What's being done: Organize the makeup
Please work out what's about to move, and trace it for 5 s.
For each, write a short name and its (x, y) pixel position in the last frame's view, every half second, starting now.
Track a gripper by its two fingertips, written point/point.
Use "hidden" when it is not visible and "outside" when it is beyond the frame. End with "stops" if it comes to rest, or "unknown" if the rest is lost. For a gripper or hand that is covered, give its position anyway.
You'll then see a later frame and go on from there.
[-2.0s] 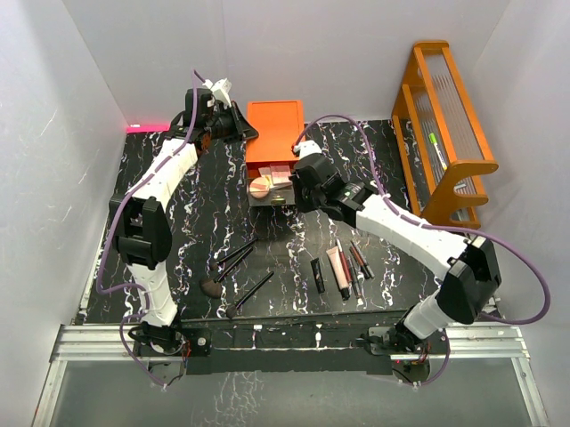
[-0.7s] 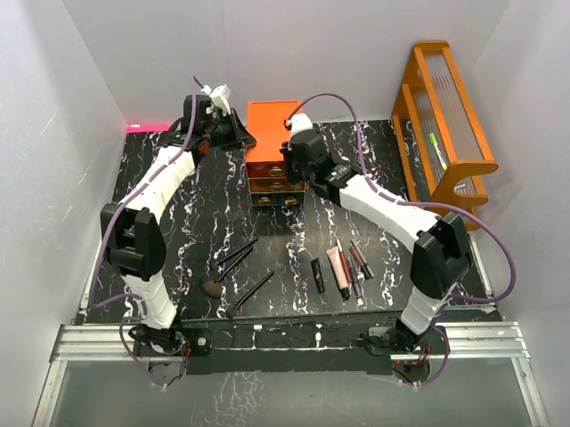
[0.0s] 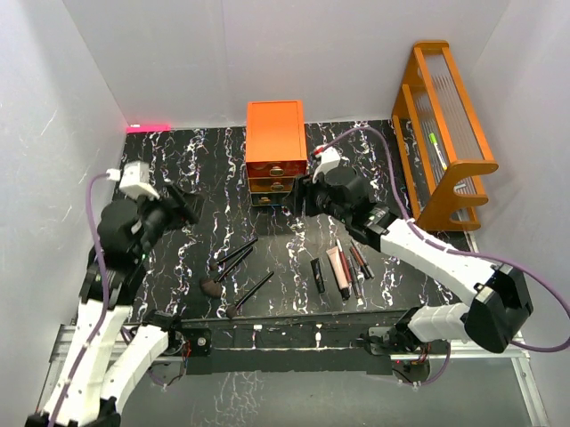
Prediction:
clear middle drawer with gold handle: (275, 177) (275, 177) (275, 177) (275, 177) (275, 178) (275, 179) (275, 187) (275, 206) (275, 212) stops
robot's left gripper: (182, 197)/(203, 193) (172, 232)/(194, 224) stops
robot's right gripper: (284, 200)/(302, 194) (272, 212)/(294, 209) (270, 200)/(293, 199) (265, 192)/(288, 190) (266, 188)/(285, 186) (271, 187)/(284, 186) (272, 203)/(285, 201) (274, 222)/(284, 220) (272, 226)/(286, 224) (267, 229)/(284, 227) (267, 220)/(284, 220)

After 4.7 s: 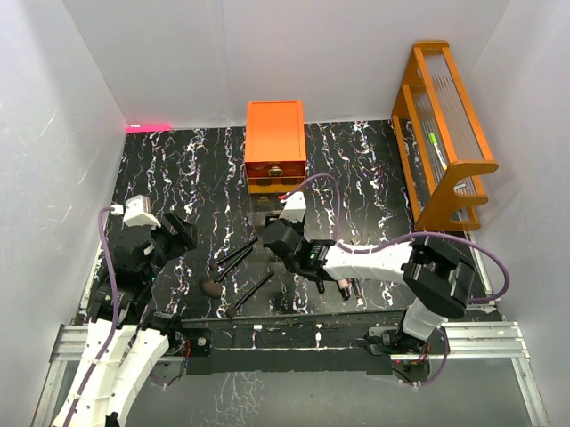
robot's left gripper: (173, 234)/(195, 225) (173, 233)/(195, 225) (173, 233)/(195, 225) (173, 233)/(195, 225) (173, 233)/(195, 225) (174, 234)/(197, 225) (185, 235)/(207, 228) stops
robot's right gripper: (268, 227)/(285, 226) (269, 221)/(284, 221) (270, 221)/(283, 221) (270, 232)/(284, 231) (265, 236)/(289, 234) (279, 234)/(304, 232) (321, 242)/(346, 243) (343, 236)/(370, 240) (339, 244)/(353, 245) (339, 270)/(351, 272) (333, 281)/(347, 283)

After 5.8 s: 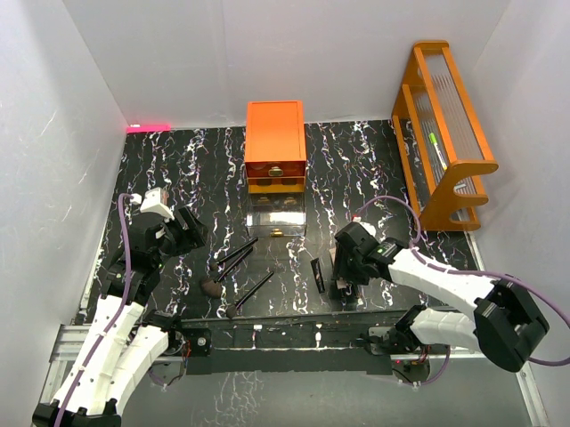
beige tube with black cap: (338, 272) (338, 272) (332, 255) (315, 229) (293, 206) (285, 199) (278, 195) (272, 198) (272, 201) stops
robot's right gripper: (333, 277)/(347, 280) (333, 280)/(345, 282) (333, 272)/(341, 273) (315, 224)/(322, 225) (293, 215)/(300, 214) (284, 206)/(291, 205) (279, 203)/(286, 201) (275, 207)/(282, 203) (277, 208)/(283, 203) (276, 210)/(285, 202) (274, 205)/(284, 197)

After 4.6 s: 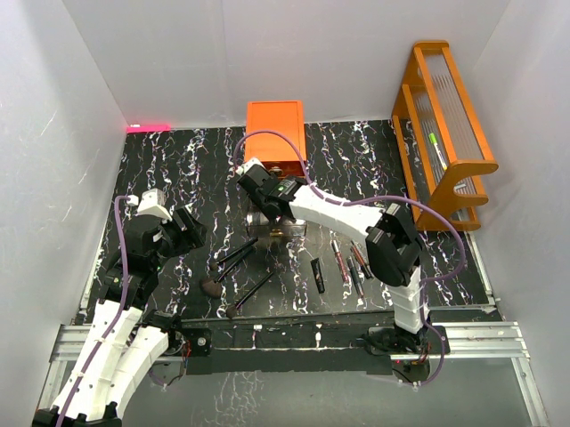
small black cosmetic tube: (318, 275) (318, 275) (318, 275) (318, 275) (318, 275) (318, 275) (317, 274) (317, 250) (299, 211) (263, 197) (260, 205)
robot's right gripper: (275, 210)/(285, 202) (274, 201)/(284, 194) (315, 221)/(328, 219) (318, 273)/(332, 271) (313, 277)/(326, 275) (313, 278)/(325, 276) (317, 277)/(324, 276) (323, 268)/(329, 267) (296, 202)/(302, 200) (262, 199)/(268, 196) (262, 208)/(269, 204)

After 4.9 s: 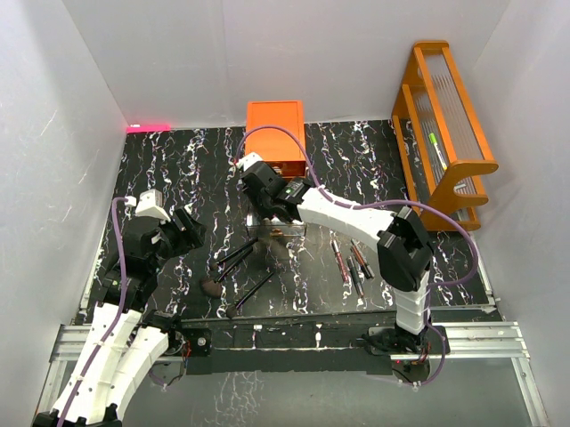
red lip gloss pen: (339, 261) (339, 261) (339, 261) (339, 261) (339, 261) (339, 261) (339, 261) (338, 260) (335, 258) (327, 229) (319, 200)
robot's right gripper: (262, 208)/(268, 204) (262, 207)/(272, 200) (303, 197)/(317, 193) (336, 258)/(348, 258) (336, 267)/(348, 266) (335, 266)/(347, 266) (335, 268)/(346, 267) (335, 268)/(346, 268) (335, 269)/(342, 269) (334, 266)/(339, 266) (320, 212)/(325, 211)

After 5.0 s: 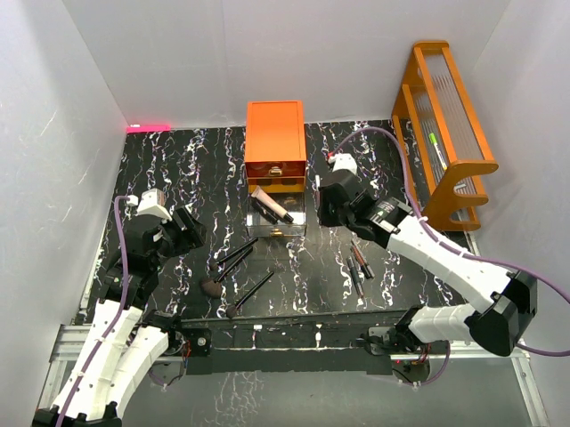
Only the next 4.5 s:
red lip gloss pen: (319, 200) (292, 198) (266, 197) (264, 201) (266, 207) (267, 212) (267, 212) (267, 212) (267, 212) (268, 205)
robot's left gripper: (184, 233)/(205, 226) (183, 233)/(205, 226) (183, 233)/(204, 226) (183, 233)/(204, 226) (183, 233)/(204, 226) (183, 233)/(204, 226) (184, 233)/(204, 226) (202, 224)/(206, 223) (195, 221)/(200, 219) (195, 222)/(201, 220)
robot's right gripper: (320, 212)/(325, 212) (295, 209)/(300, 208) (269, 209)/(273, 206) (272, 213)/(276, 211) (270, 207)/(278, 202) (273, 202)/(281, 198) (271, 236)/(280, 232) (281, 253)/(283, 252) (277, 255)/(279, 254) (275, 228)/(276, 228)

